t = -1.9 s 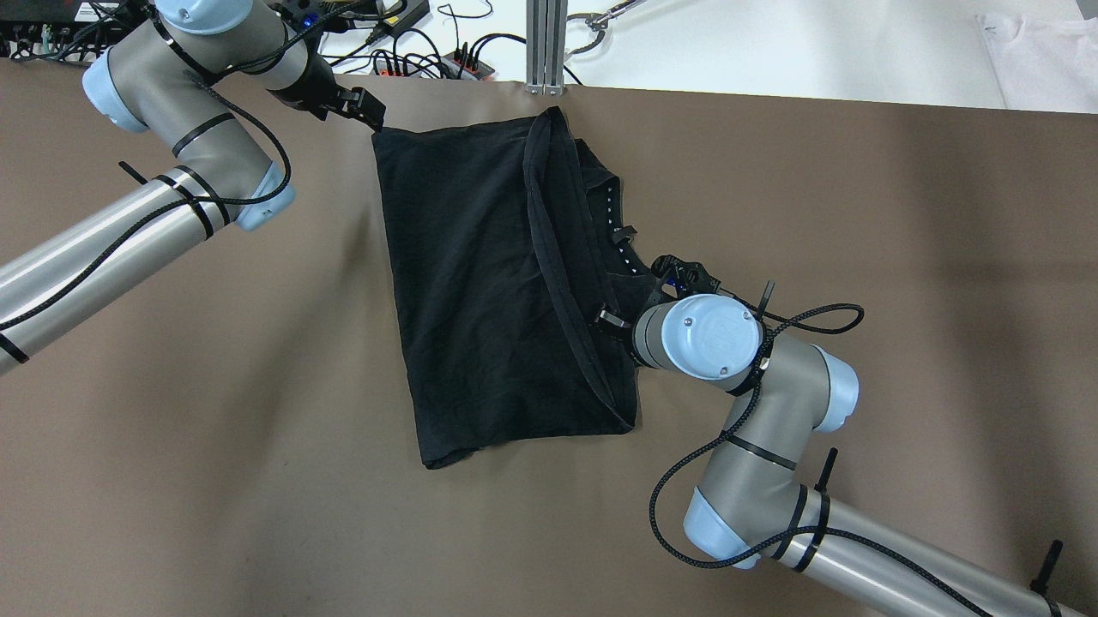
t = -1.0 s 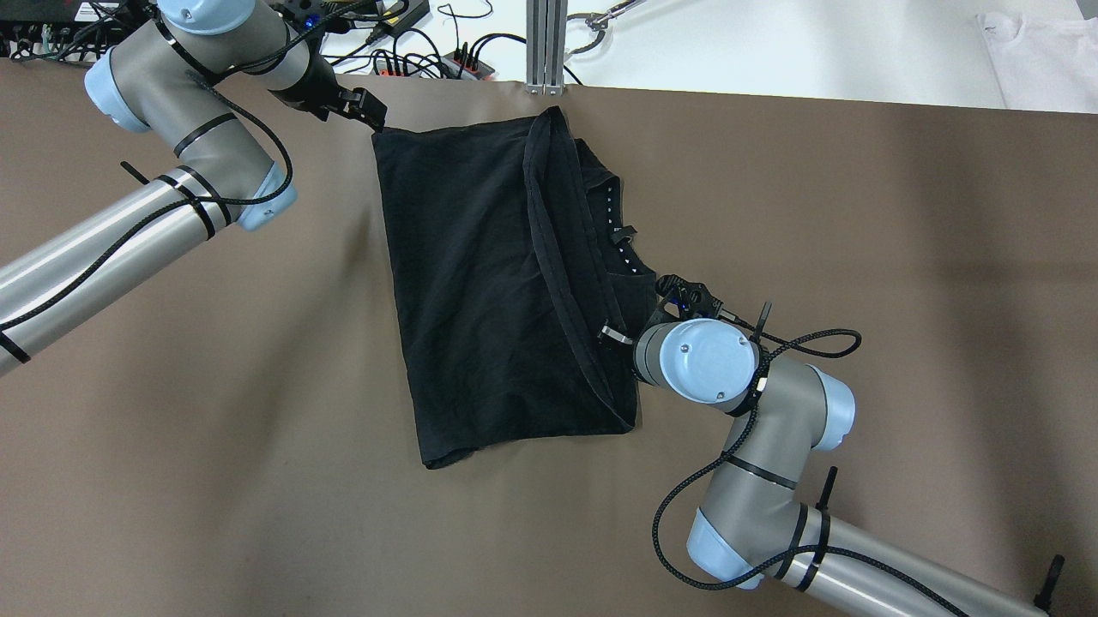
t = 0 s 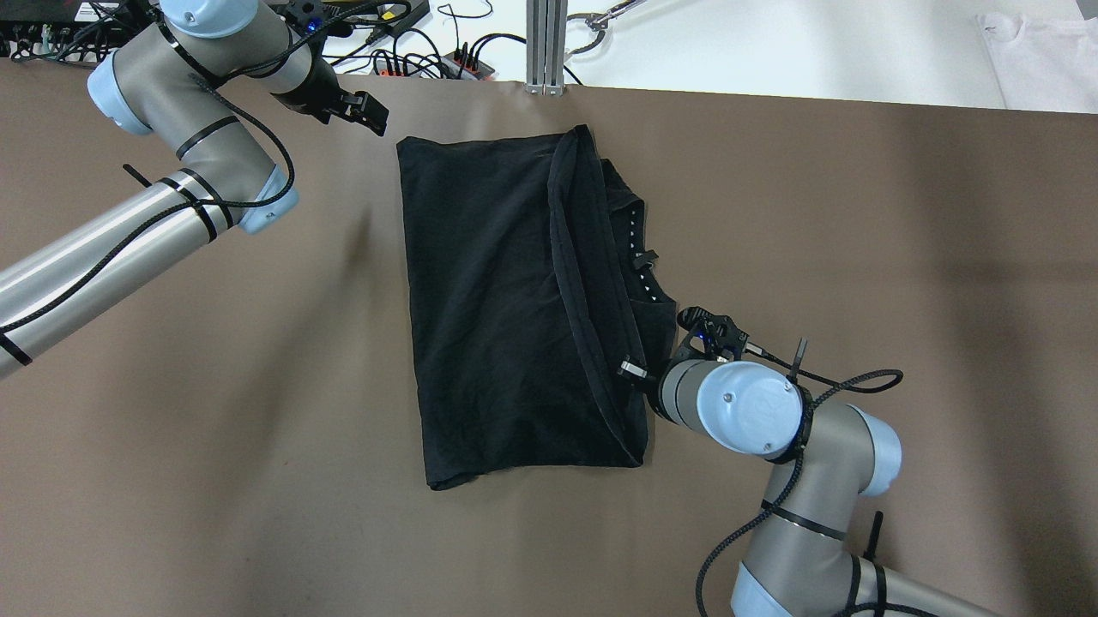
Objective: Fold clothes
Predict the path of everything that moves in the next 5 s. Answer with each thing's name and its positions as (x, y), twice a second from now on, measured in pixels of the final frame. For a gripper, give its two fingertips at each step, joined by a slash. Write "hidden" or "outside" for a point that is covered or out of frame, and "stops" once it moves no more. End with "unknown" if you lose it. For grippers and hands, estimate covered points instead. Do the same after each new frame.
black t-shirt: (527, 307) (542, 334) stops
robot's left gripper: (333, 120)/(383, 131) (334, 121)/(384, 132) (334, 120)/(385, 131) (333, 120)/(384, 132) (331, 123)/(381, 134) (325, 131)/(376, 143) (325, 133)/(375, 145) (326, 135)/(376, 147) stops
robot's right gripper: (644, 382)/(646, 383) (649, 426)/(651, 428) (641, 434)/(643, 436) (619, 417)/(651, 432) (596, 429)/(657, 448) (603, 480)/(659, 474) (604, 498)/(639, 488) (602, 494)/(627, 487) stops

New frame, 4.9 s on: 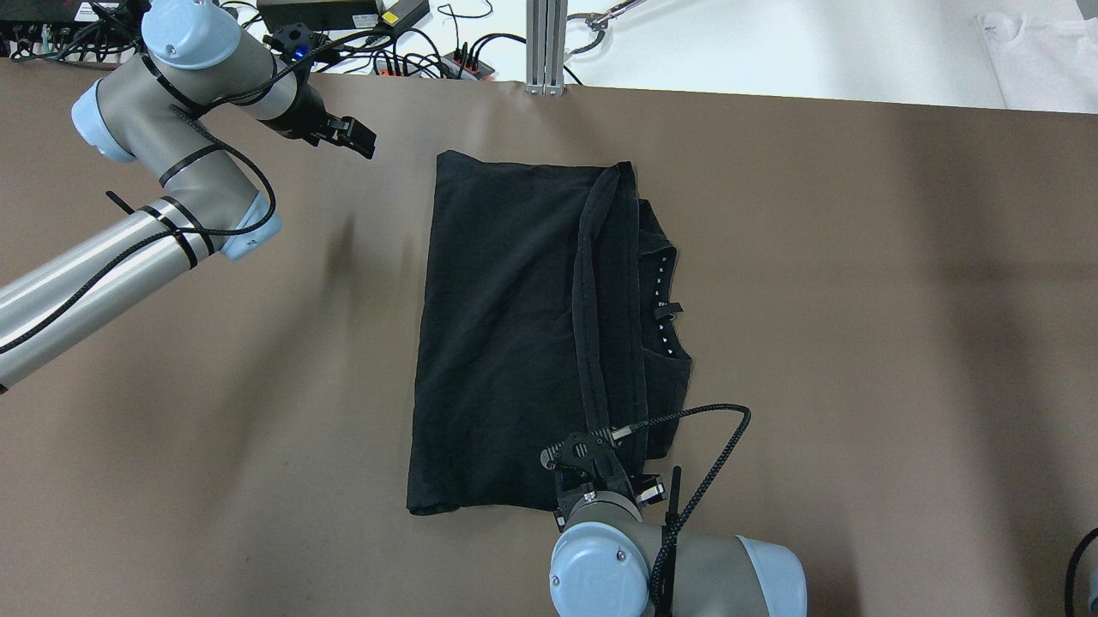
black t-shirt: (540, 339) (540, 339) (541, 340) (549, 349) (556, 357) stops
robot's right gripper: (609, 488)/(619, 484) (608, 489)/(621, 484) (611, 481)/(612, 481) (631, 477)/(632, 477) (663, 521)/(663, 521) (645, 523)/(662, 522) (612, 461)/(677, 455) (595, 390)/(654, 382) (600, 378)/(658, 369) (603, 384)/(660, 373) (612, 380)/(668, 367)

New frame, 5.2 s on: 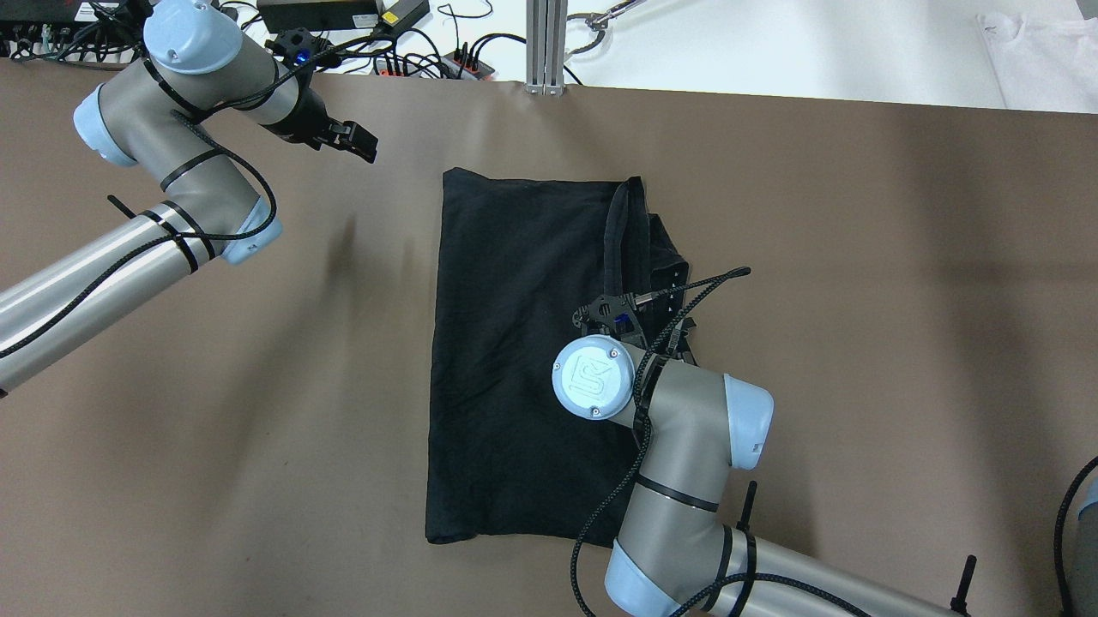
robot's left gripper: (324, 146)/(374, 158) (324, 146)/(374, 157) (325, 145)/(374, 157) (328, 146)/(378, 156) (330, 150)/(380, 159) (331, 151)/(381, 161) (331, 152)/(381, 161) (332, 151)/(382, 161) (334, 152)/(385, 158) (349, 248)/(402, 241) (402, 340)/(454, 326)
robot's right gripper: (619, 383)/(675, 369) (646, 368)/(702, 353) (706, 373)/(763, 356) (673, 345)/(731, 329) (605, 306)/(661, 294) (607, 288)/(660, 278) (623, 278)/(676, 267) (696, 273)/(748, 256) (679, 260)/(733, 248) (629, 225)/(687, 242) (591, 217)/(642, 255)

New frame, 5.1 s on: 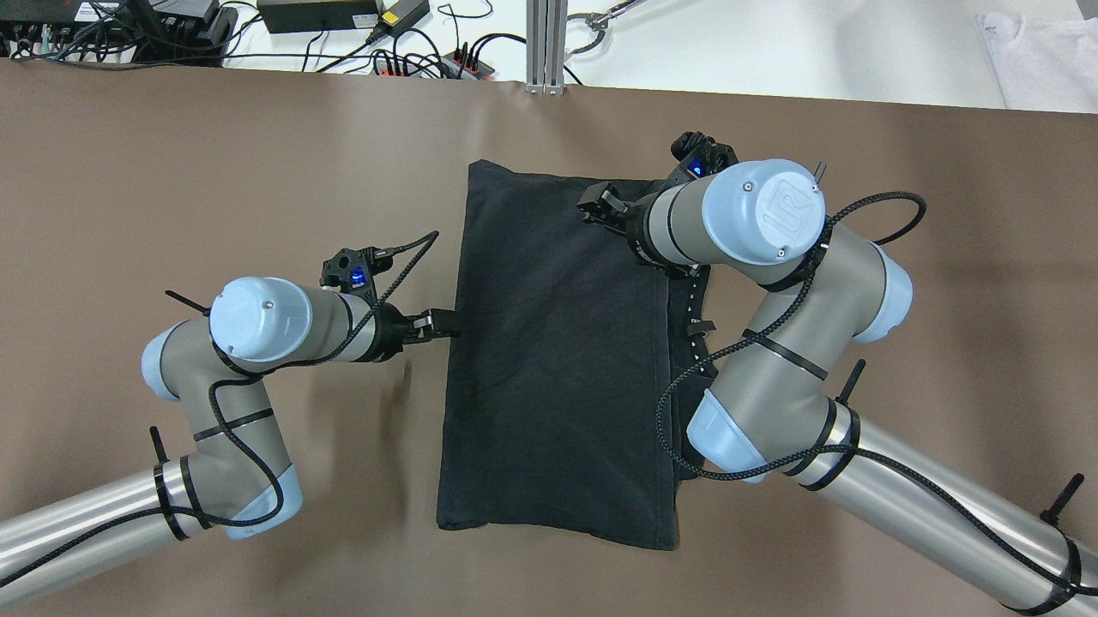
black t-shirt: (573, 357) (573, 357) (568, 356) (552, 355) (535, 356) (522, 358) stops
robot's left gripper: (406, 344)/(458, 330) (428, 345)/(475, 334) (458, 339)/(468, 337) (451, 330)/(452, 330) (410, 332)/(412, 332) (385, 337)/(411, 334) (318, 391)/(370, 378) (329, 483)/(375, 459) (359, 517)/(404, 490) (378, 520)/(422, 493) (382, 509)/(417, 487)
robot's right gripper: (591, 217)/(642, 256) (605, 227)/(654, 265) (606, 228)/(656, 266) (606, 231)/(655, 268) (599, 238)/(649, 275) (605, 254)/(655, 290) (587, 292)/(637, 324) stops

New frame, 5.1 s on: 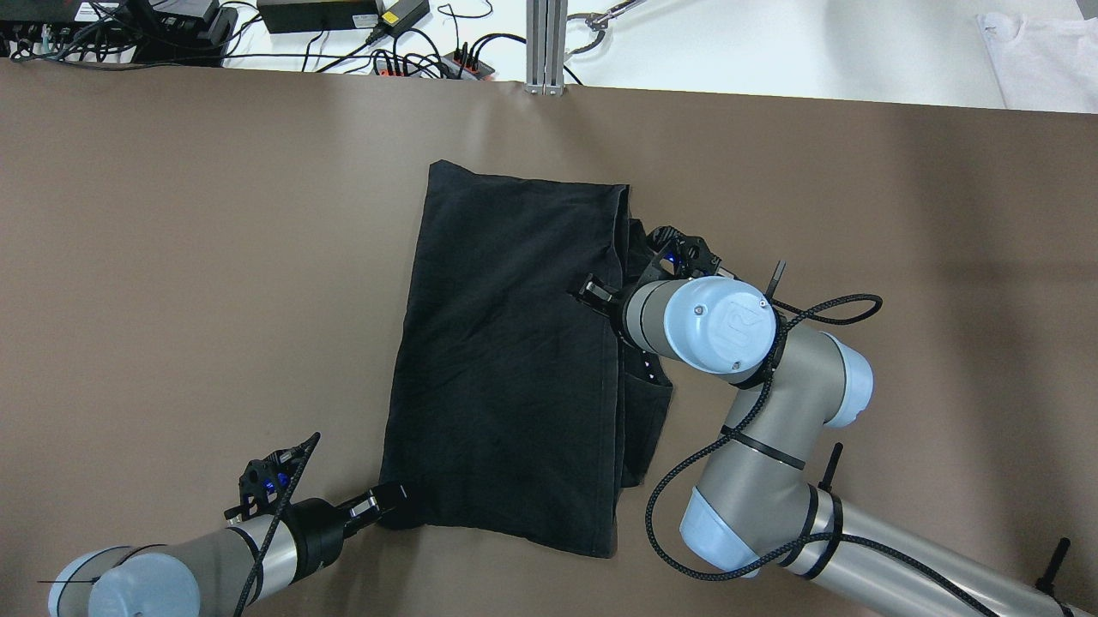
black t-shirt: (522, 358) (522, 358) (522, 358) (522, 358) (522, 358) (522, 358) (522, 358) (522, 358) (524, 361) (527, 370) (534, 397)
robot's left gripper: (384, 507)/(416, 487) (397, 497)/(402, 494) (399, 497)/(400, 497) (398, 498)/(399, 497) (397, 497)/(398, 496) (397, 500)/(397, 500) (396, 501)/(397, 501) (396, 501)/(397, 500) (397, 500)/(398, 500) (411, 502)/(412, 502) (407, 513)/(409, 512)
robot's right gripper: (584, 295)/(635, 327) (586, 295)/(637, 327) (597, 318)/(648, 350) (621, 421)/(670, 453) (605, 475)/(651, 509) (600, 475)/(639, 506) (593, 472)/(627, 499) (598, 471)/(620, 489) (607, 475)/(613, 480) (619, 479)/(621, 481) (631, 508)/(633, 510)

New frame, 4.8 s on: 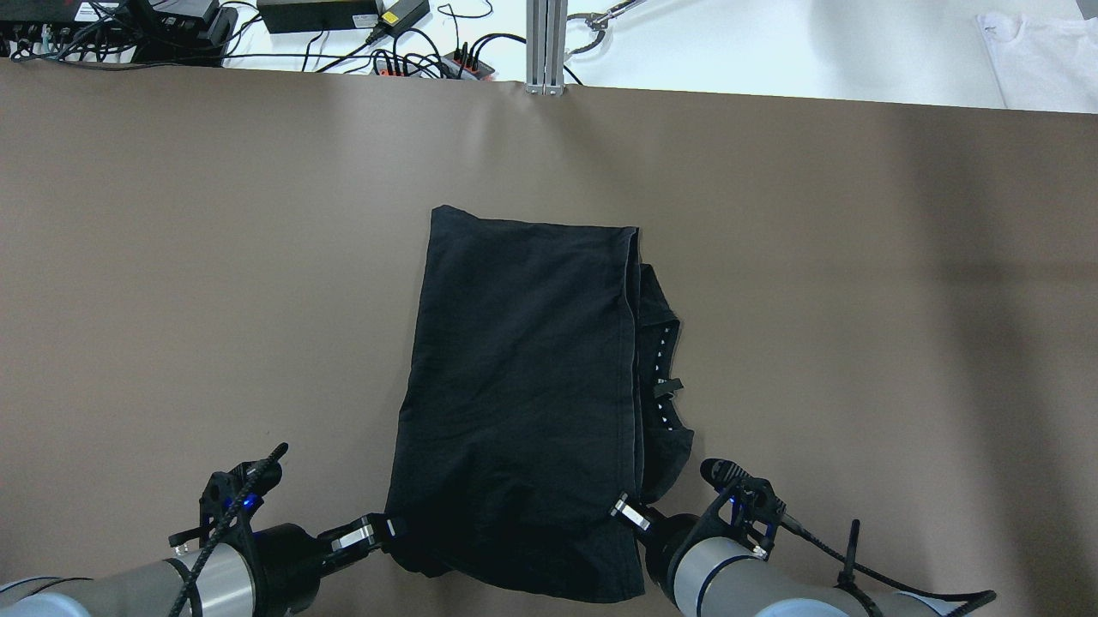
black t-shirt: (532, 405) (537, 384) (534, 332) (535, 323) (537, 315) stops
robot's left gripper: (407, 523)/(408, 522) (420, 422)/(421, 421) (420, 305)/(421, 304) (433, 240)/(435, 239) (444, 206)/(445, 205) (444, 199)/(455, 197) (421, 186)/(472, 173) (399, 190)/(458, 175) (395, 192)/(454, 176) (390, 194)/(449, 179) (379, 201)/(438, 185)
robot's right gripper: (628, 506)/(630, 507) (625, 464)/(627, 466) (631, 349)/(633, 350) (625, 299)/(627, 300) (626, 276)/(628, 277) (611, 259)/(615, 261) (562, 223)/(606, 250) (545, 252)/(592, 285) (557, 279)/(605, 310) (563, 281)/(590, 299) (599, 265)/(601, 266)

